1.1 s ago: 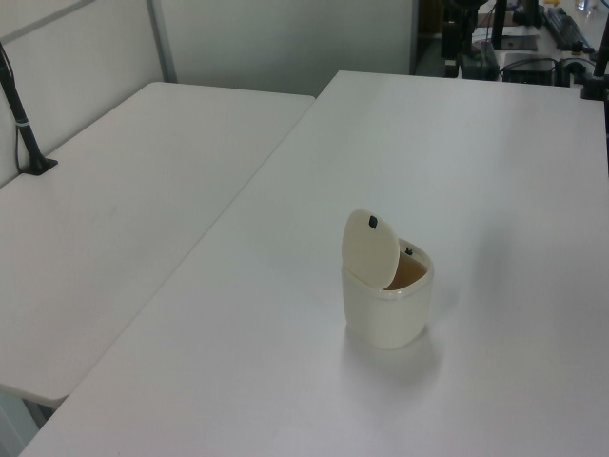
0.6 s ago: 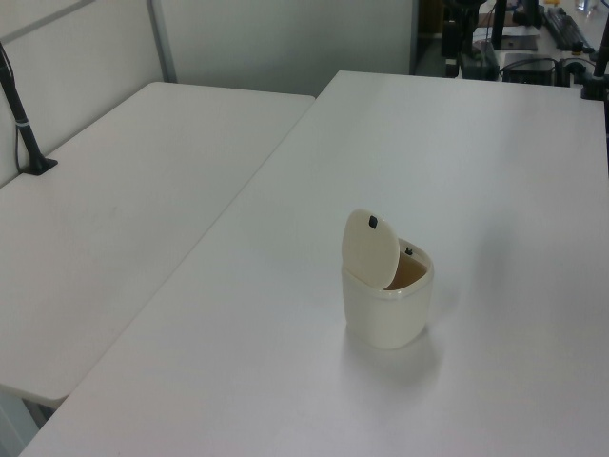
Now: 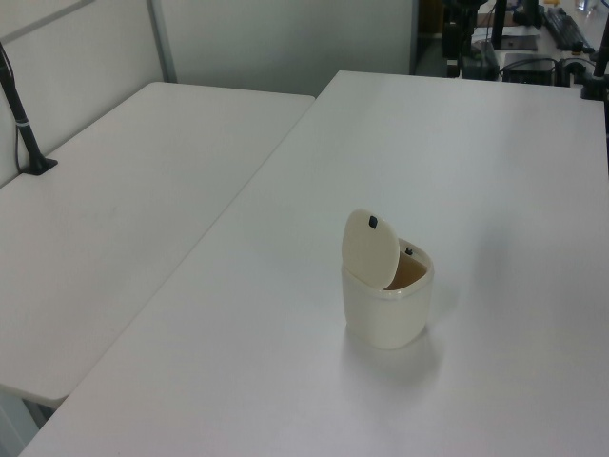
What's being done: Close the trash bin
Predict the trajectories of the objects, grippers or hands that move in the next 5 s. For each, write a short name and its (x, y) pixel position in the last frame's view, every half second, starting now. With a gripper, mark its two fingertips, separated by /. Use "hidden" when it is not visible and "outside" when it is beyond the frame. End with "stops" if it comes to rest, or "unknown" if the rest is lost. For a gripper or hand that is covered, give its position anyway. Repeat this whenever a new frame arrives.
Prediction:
cream trash bin lid: (370, 249) (370, 249) (370, 249) (370, 249) (370, 249) (370, 249) (371, 249) (377, 252) (386, 259) (387, 262) (387, 264)
gripper: (464, 56)/(454, 76) (460, 69)/(457, 75) (457, 75)/(457, 75) (414, 100)/(414, 100) (364, 150)/(364, 150) (350, 207)/(350, 207) (344, 226)/(344, 227) (370, 226)/(370, 227) (381, 252)/(381, 253) (392, 258)/(392, 258) (392, 259)/(392, 260)

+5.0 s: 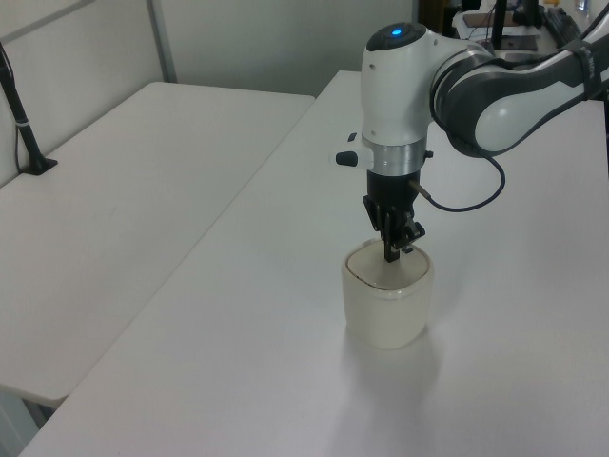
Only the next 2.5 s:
gripper: (392, 259)/(392, 260) (394, 235)/(394, 235) (414, 152)/(414, 152) (452, 84)/(451, 86) (466, 68)/(458, 86) (467, 62)/(458, 82)

